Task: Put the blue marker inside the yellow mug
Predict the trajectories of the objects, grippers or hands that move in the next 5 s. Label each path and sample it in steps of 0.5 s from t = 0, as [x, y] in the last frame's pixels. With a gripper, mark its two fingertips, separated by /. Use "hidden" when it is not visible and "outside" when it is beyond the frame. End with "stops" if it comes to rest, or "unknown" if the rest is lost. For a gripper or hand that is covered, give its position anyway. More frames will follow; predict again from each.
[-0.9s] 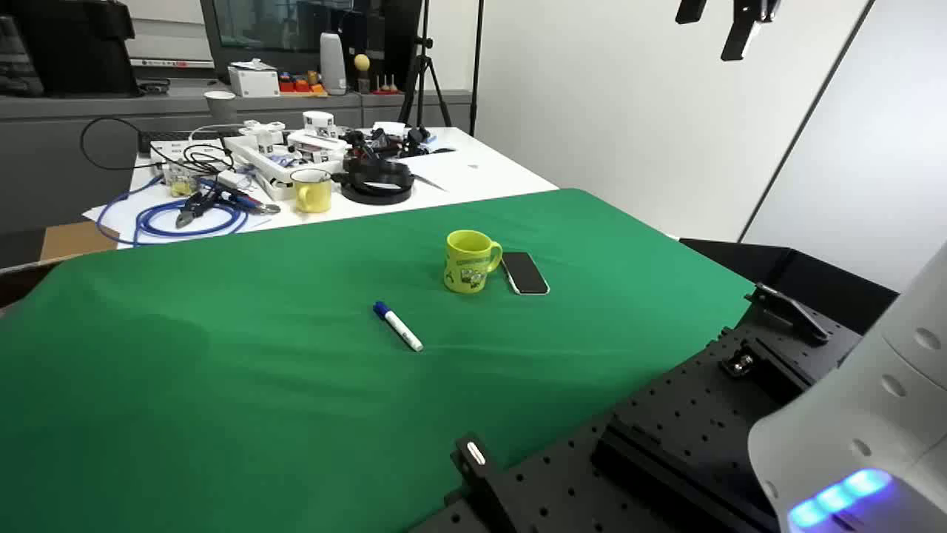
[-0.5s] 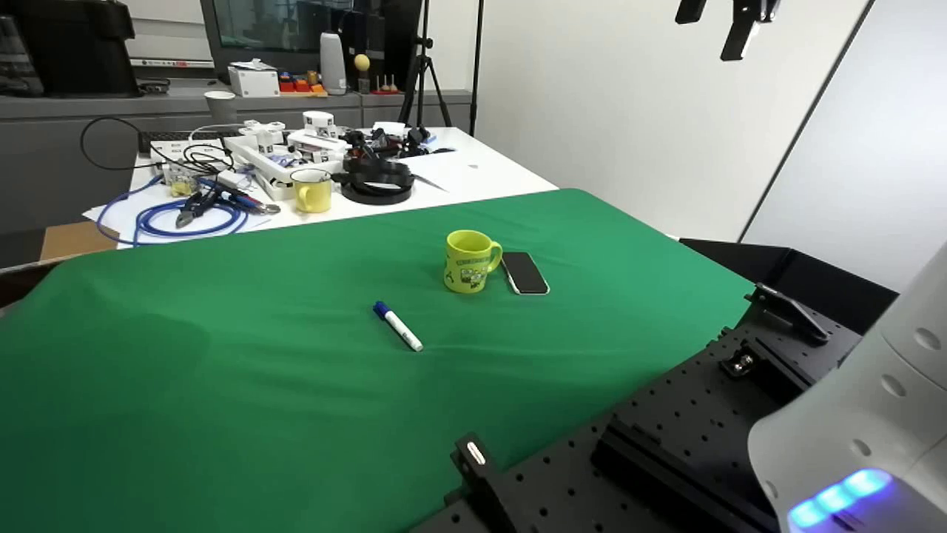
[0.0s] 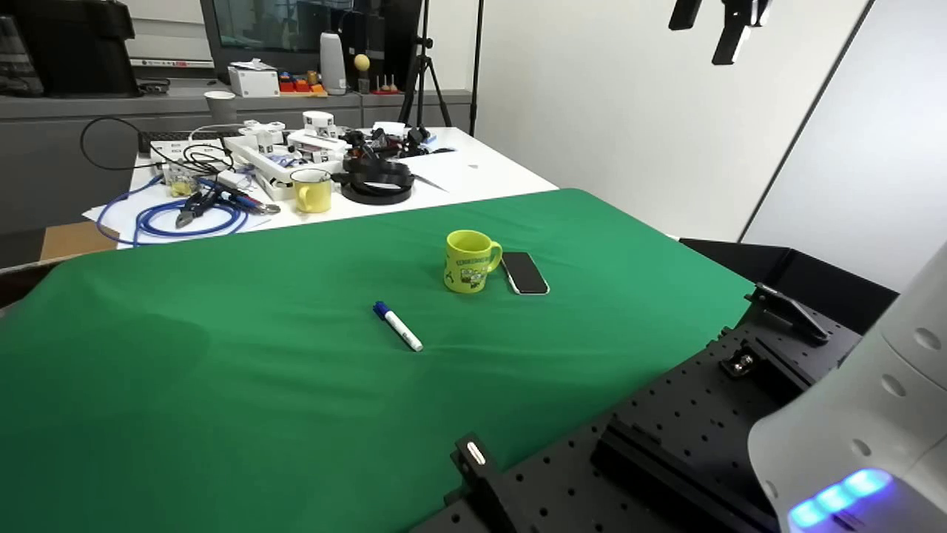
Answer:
gripper: [719, 62]/[680, 30] [580, 125]/[539, 116] [460, 182]/[407, 187] [453, 187]/[399, 193] [461, 173]/[412, 178] [433, 183]/[387, 189] [416, 222]/[370, 232] [417, 228]/[372, 238] [425, 266]/[381, 280] [421, 297]/[377, 314] [416, 308]/[372, 327]

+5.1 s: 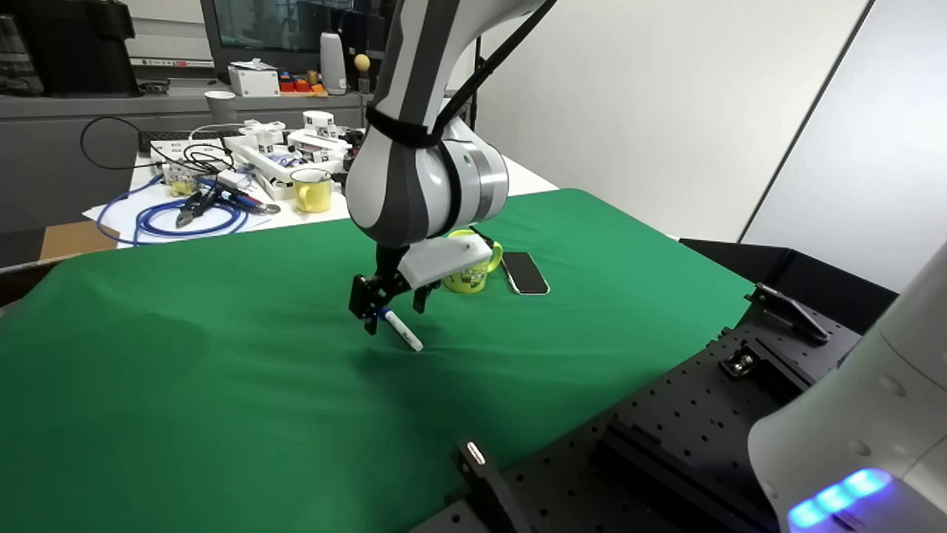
white marker with blue cap: [398, 326] [398, 327] [400, 321] [403, 297] [408, 258] [427, 221] [450, 198] [456, 204] [470, 219] [473, 233] [475, 247]
gripper: [416, 308]/[372, 328] [406, 320]/[382, 331] [402, 319]/[394, 323] [402, 294]/[394, 296] [409, 256]/[400, 254] [433, 224]/[424, 219] [455, 200]/[447, 194] [461, 207]/[453, 201] [476, 223]/[468, 217] [491, 234]/[484, 228] [493, 239]/[472, 221]

